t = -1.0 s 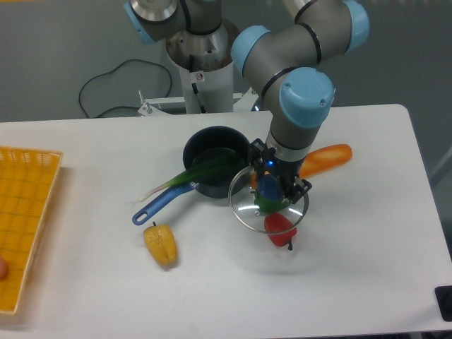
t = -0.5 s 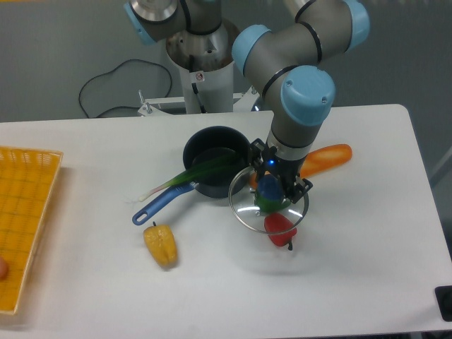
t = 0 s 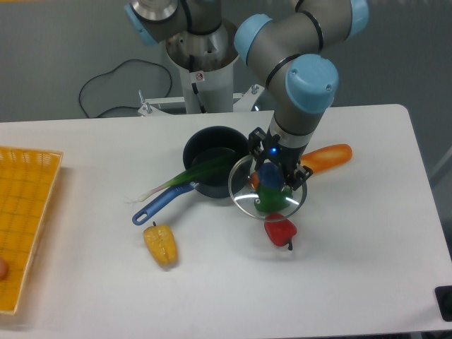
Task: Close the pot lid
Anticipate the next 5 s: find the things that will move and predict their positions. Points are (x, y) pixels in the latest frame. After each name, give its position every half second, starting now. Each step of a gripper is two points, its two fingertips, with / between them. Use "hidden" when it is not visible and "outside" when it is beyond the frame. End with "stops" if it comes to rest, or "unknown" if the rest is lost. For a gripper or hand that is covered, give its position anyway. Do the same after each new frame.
glass lid with blue knob: (268, 188) (254, 174) (236, 164) (222, 161) (215, 157) (210, 155) (207, 153) stops
gripper: (280, 186)/(261, 169) (268, 173)/(249, 157) (248, 162)/(230, 146) (235, 161)/(217, 144) (225, 156)/(208, 140) (222, 156)/(205, 140) (220, 154)/(203, 138) stops

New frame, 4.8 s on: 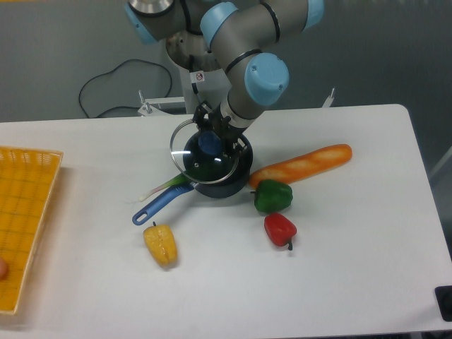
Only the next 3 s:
glass lid with blue knob: (204, 151) (203, 151) (202, 152) (206, 150) (210, 149) (213, 155) (213, 155)
gripper: (217, 153)/(201, 136) (216, 152)/(200, 136) (215, 154)/(199, 137) (221, 153)/(205, 134) (223, 154)/(205, 133) (231, 159)/(207, 132) (240, 159)/(214, 131)

